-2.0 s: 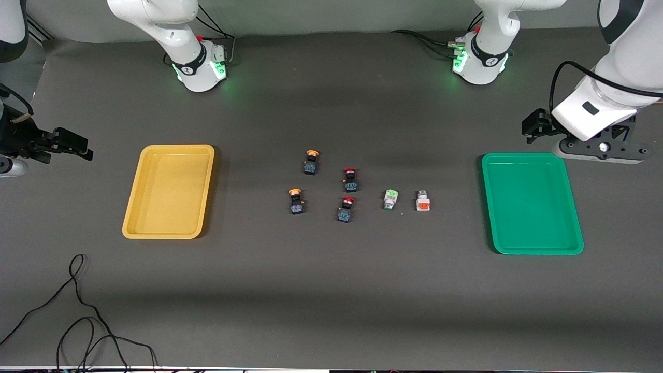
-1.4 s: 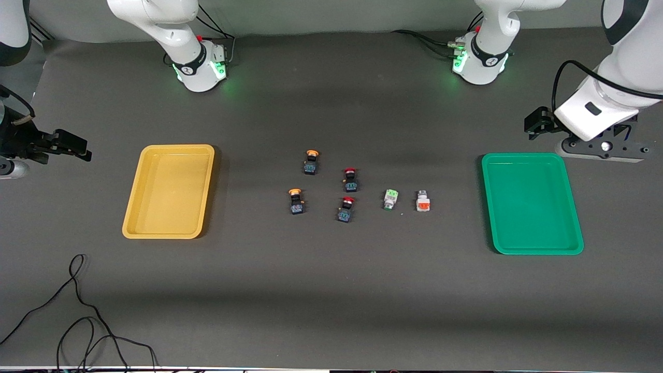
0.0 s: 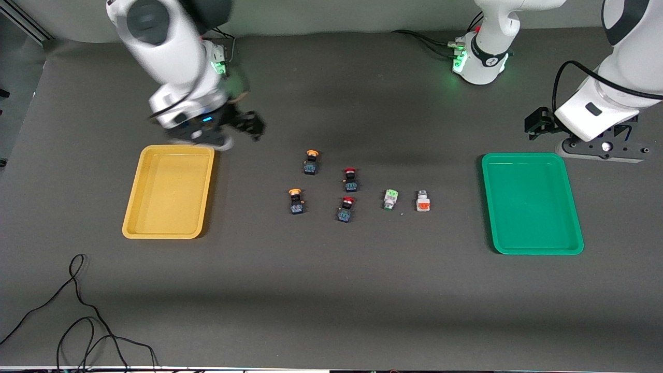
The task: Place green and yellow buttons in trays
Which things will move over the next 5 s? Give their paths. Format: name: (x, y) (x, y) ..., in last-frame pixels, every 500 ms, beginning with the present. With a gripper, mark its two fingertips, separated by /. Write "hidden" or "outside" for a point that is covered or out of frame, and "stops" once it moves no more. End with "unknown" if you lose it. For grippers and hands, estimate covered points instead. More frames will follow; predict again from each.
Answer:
yellow-capped black button: (311, 162) (311, 162) (311, 162) (311, 162) hidden hidden (265, 143) (163, 173) (115, 187) (136, 185) (149, 189)
robot's left gripper: (533, 136)/(579, 140) (533, 136)/(579, 140) (533, 136)/(579, 140) (533, 136)/(579, 139) (533, 136)/(579, 139) (533, 136)/(579, 139) (532, 136)/(578, 139) (531, 138)/(577, 141) (533, 138)/(578, 141) (532, 138)/(577, 141) (480, 144)/(523, 148)
robot's right gripper: (221, 133)/(255, 138) (271, 108)/(303, 114) (284, 141)/(312, 145) (292, 161)/(317, 163) (302, 168)/(317, 169) (301, 166)/(312, 168) (261, 154)/(276, 155) (156, 185)/(171, 183) (108, 198)/(122, 194) (131, 191)/(143, 189) (143, 195)/(154, 192)

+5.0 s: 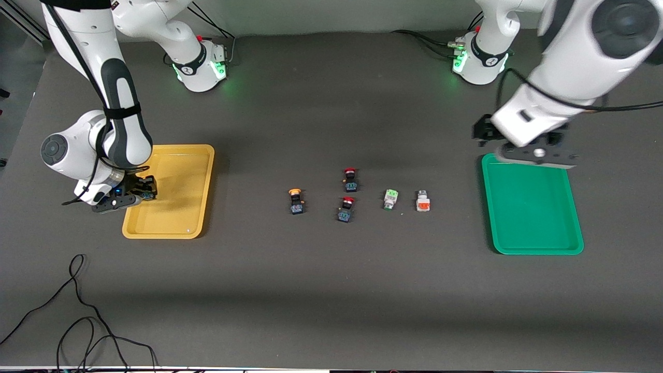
yellow-capped black button: (296, 201) (296, 201) (296, 201) (296, 201) (296, 201) hidden hidden hidden (186, 193) (168, 196) (181, 197)
white and orange button: (423, 201) (423, 201) (423, 201) hidden hidden hidden (523, 184) (541, 195) (549, 203) stops
robot's left gripper: (483, 143)/(526, 147) (449, 173)/(484, 178) (433, 188)/(463, 193) (414, 198)/(442, 201) (416, 202)/(433, 204) (425, 202)/(437, 202) (497, 184)/(513, 184) (554, 200)/(569, 202) (541, 203)/(553, 205) (539, 206)/(552, 207) (555, 200)/(579, 203)
robot's right gripper: (143, 195)/(154, 192) (134, 203)/(160, 196) (123, 211)/(155, 203) (237, 192)/(269, 187) (276, 196)/(306, 193) (286, 206)/(311, 204) (293, 207)/(304, 207) (283, 197)/(296, 196) (182, 203)/(196, 200) (158, 202)/(170, 201) (175, 201)/(187, 200)

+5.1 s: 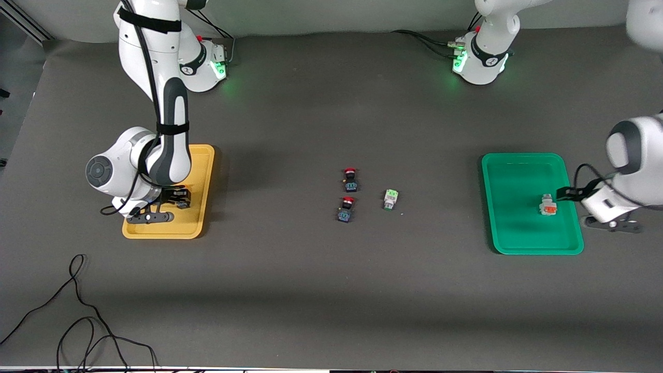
white and green button: (391, 199) (391, 199) (391, 199) (391, 199) hidden hidden hidden hidden hidden (548, 198) (529, 203)
robot's left gripper: (559, 198)/(584, 201) (571, 174)/(610, 179) (474, 181)/(511, 184) (412, 192)/(444, 194) (384, 195)/(413, 197) (379, 196)/(405, 197) (384, 199)/(396, 200) (402, 192)/(415, 193) (453, 173)/(469, 173) (539, 192)/(555, 194) (520, 204)/(533, 206)
robot's right gripper: (173, 201)/(187, 200) (156, 206)/(183, 203) (133, 194)/(165, 189) (126, 184)/(163, 178) (120, 178)/(159, 172) (109, 177)/(148, 172) (94, 173)/(132, 168) (80, 168)/(117, 163) (58, 162)/(95, 159) (55, 159)/(92, 156) (55, 158)/(92, 155)

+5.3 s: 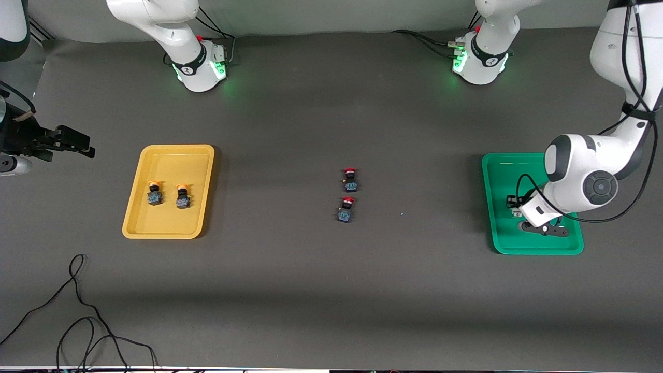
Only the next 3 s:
robot's left gripper: (509, 206)/(521, 207) (506, 206)/(527, 209) (544, 178)/(583, 183) (551, 140)/(596, 147) (549, 139)/(593, 147) (541, 137)/(587, 145) (538, 136)/(584, 143)

